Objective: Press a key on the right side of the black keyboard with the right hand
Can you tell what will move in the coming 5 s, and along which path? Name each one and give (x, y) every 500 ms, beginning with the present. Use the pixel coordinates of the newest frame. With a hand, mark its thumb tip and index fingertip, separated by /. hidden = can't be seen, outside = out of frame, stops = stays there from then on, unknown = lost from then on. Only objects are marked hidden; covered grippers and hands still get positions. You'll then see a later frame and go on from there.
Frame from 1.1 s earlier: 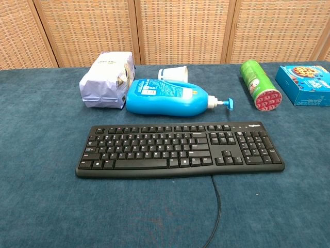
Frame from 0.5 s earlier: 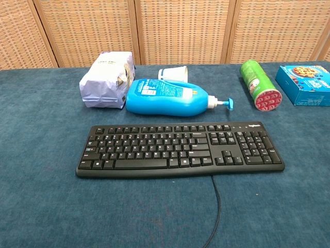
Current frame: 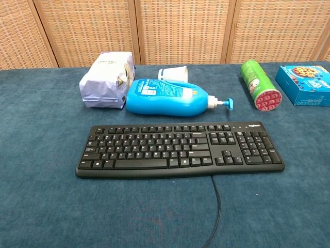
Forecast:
white and black robot right hand: outside outside (329, 149)/(290, 114) (289, 159)/(247, 140) (259, 157)/(226, 142) (252, 154)/(222, 141) (255, 159)/(225, 146) (254, 163)/(224, 149) (254, 162)/(223, 147) (265, 142)/(233, 121) (308, 133)/(272, 85)

